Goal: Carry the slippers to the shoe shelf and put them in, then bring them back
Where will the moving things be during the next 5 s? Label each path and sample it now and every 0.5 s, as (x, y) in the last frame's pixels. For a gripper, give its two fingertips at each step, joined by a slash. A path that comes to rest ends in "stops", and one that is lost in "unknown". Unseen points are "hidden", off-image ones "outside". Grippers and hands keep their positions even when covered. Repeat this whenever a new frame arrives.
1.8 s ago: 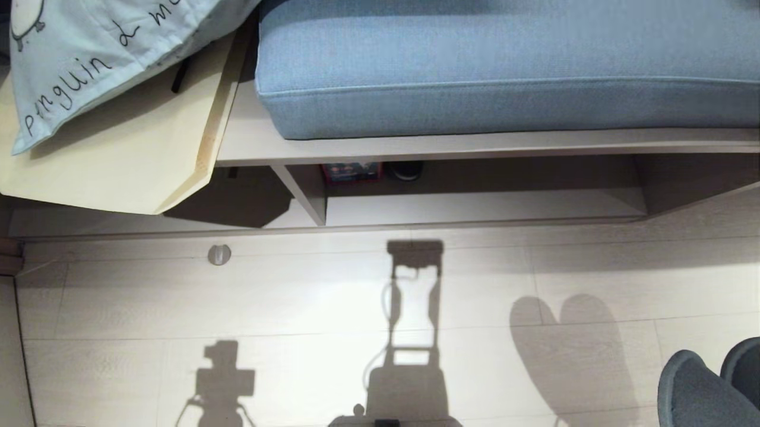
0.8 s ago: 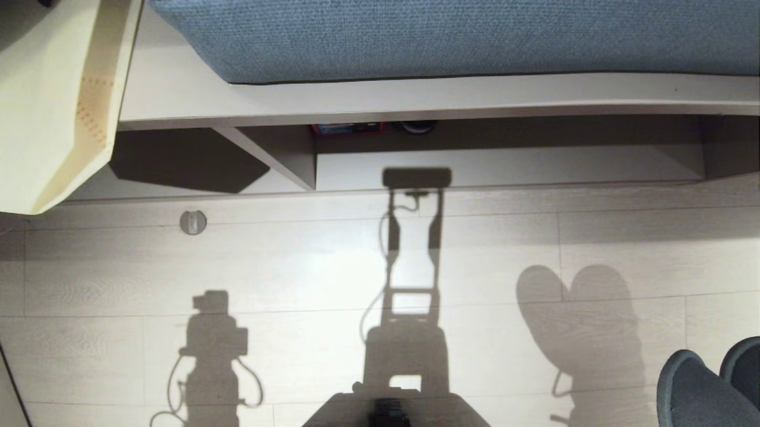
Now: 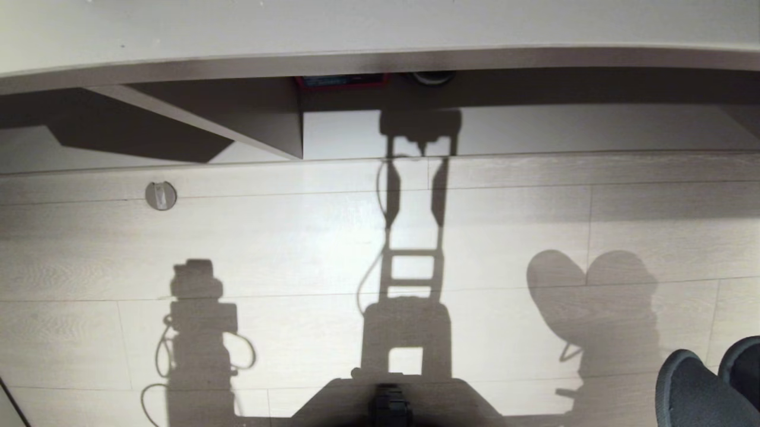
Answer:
dark gray slipper: (708, 409) (708, 409) (708, 409) (709, 409) (720, 405) (732, 398) (736, 358) (714, 324) (686, 291) (658, 237) (646, 195)
dark gray slipper: (747, 380) (747, 380) (747, 380) (747, 379) (751, 368) (755, 358) (758, 255) (752, 263) (741, 270) (727, 229) (717, 192)
robot's right gripper: outside outside outside outside outside outside outside (753, 297)/(756, 297) (706, 265)/(708, 265) (676, 214)/(679, 215) (667, 171)/(670, 171)

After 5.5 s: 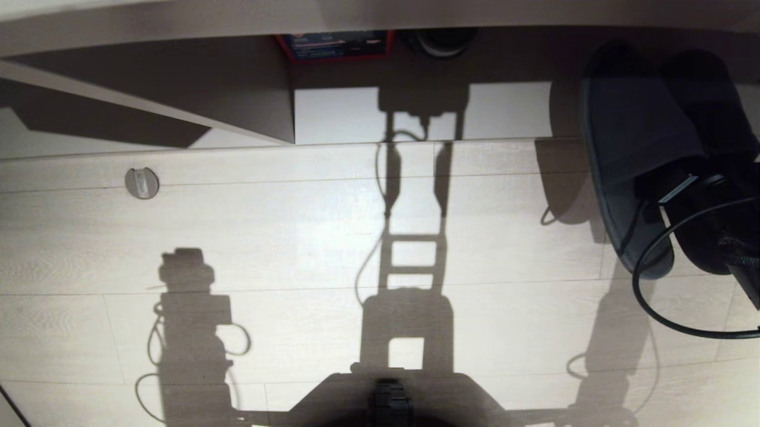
dark gray slipper: (635, 157) (628, 129) (621, 102) (620, 82) (616, 76) (609, 76) (603, 76) (599, 78) (597, 81) (595, 84) (594, 86)
dark gray slipper: (708, 158) (699, 132) (691, 106) (691, 84) (690, 76) stops
robot's right gripper: (661, 138)/(663, 138) (660, 100)/(662, 100) (649, 84)/(651, 84) (653, 54)/(656, 54) (649, 50)/(651, 50) (638, 52)/(658, 52) (620, 55)/(671, 55) (609, 60)/(670, 59) (613, 62)/(680, 61) (612, 75)/(681, 73) (624, 78)/(696, 76)

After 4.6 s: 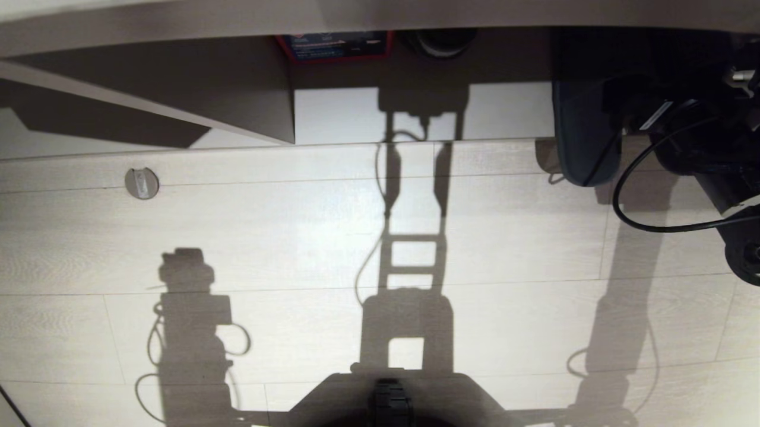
robot's right gripper: (615, 74)/(685, 72) (626, 78)/(699, 77) (634, 85)/(709, 83) (655, 95)/(734, 93) (684, 124)/(758, 121) (755, 143)/(757, 143) outside outside outside outside outside

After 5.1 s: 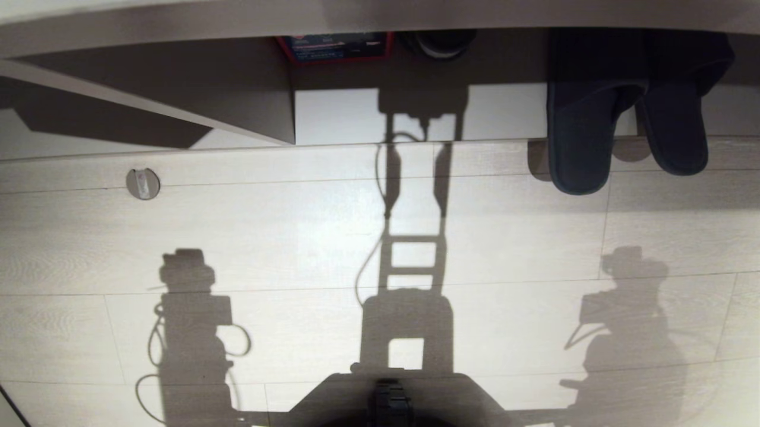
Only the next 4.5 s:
robot's right gripper: outside outside outside outside (736, 230)/(738, 230) (701, 205)/(733, 205) (669, 193)/(734, 191) (651, 183)/(726, 180) (639, 160)/(716, 158) (636, 133)/(714, 131)

